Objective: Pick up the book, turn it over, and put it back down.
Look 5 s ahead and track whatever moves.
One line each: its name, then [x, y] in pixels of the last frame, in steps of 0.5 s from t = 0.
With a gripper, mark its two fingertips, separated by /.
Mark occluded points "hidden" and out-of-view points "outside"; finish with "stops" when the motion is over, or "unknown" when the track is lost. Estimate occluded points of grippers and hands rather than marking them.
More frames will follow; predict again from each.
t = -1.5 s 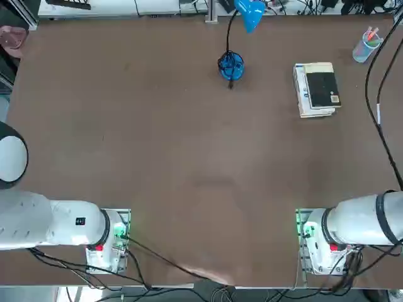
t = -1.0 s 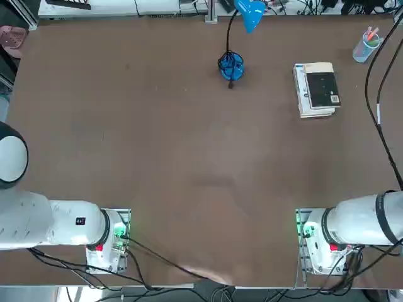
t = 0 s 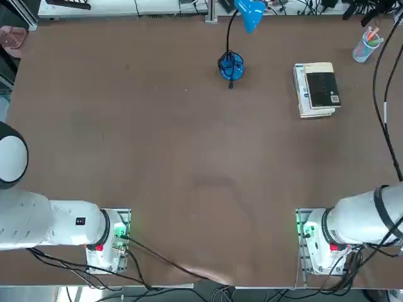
right gripper: [344, 19]/[363, 25] [350, 31]/[361, 40] [356, 44]/[360, 56] [351, 58]/[351, 69] [346, 72]/[343, 82] [342, 79]/[338, 90] [339, 79]/[335, 90] [337, 77]/[333, 89] stops

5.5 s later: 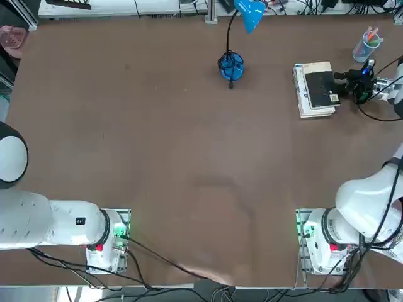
black and cream book: [321, 85] [321, 84] [321, 83] [321, 83] [330, 77] [343, 68] [355, 59] [363, 53] [359, 47] [350, 47] [339, 50]
right gripper: [334, 75]/[331, 87] [334, 76]/[332, 86] [334, 78]/[332, 82] [333, 78]/[332, 82] [343, 68]/[342, 72] [353, 54]/[353, 58] [364, 39]/[365, 43] [366, 31]/[369, 33] [357, 27]/[360, 28] [345, 30]/[348, 30] [333, 36]/[336, 35]

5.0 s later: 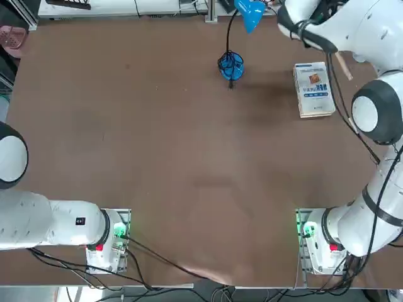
black and cream book: [339, 50] [330, 57] [319, 68] [310, 74] [305, 77] [301, 79] [299, 81] [298, 83] stops
right gripper: [333, 36]/[336, 35] [324, 45]/[327, 44] [313, 59]/[315, 57] [304, 67]/[306, 65] [299, 71]/[301, 69] [296, 74]/[298, 72] [293, 77]/[295, 75] [293, 78]/[295, 76] [292, 79]/[294, 77] stops

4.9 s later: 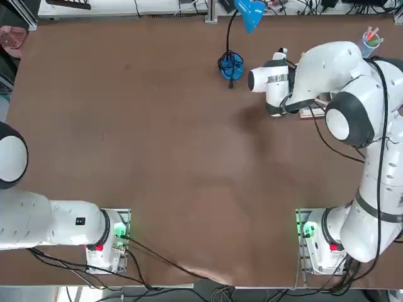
black and cream book: [297, 84] [297, 85] [298, 85] [301, 84] [303, 83] [307, 82] [310, 83] [313, 83] stops
right gripper: [291, 81]/[293, 79] [291, 82]/[293, 79] [292, 82]/[293, 79] [295, 80]/[297, 78] [298, 79]/[300, 76] [302, 77]/[304, 74] [306, 78]/[309, 75] [309, 78]/[313, 75] [308, 80]/[319, 75] [305, 81]/[322, 73] [304, 74]/[323, 68]

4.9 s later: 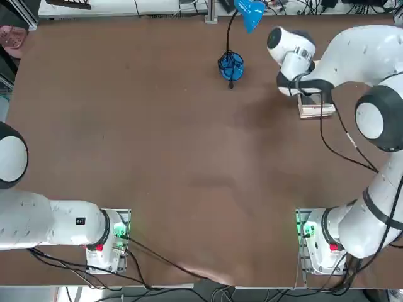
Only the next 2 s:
right gripper: [304, 77]/[322, 70] [304, 65]/[324, 59] [307, 47]/[328, 42] [319, 33]/[339, 30] [329, 22]/[350, 22]

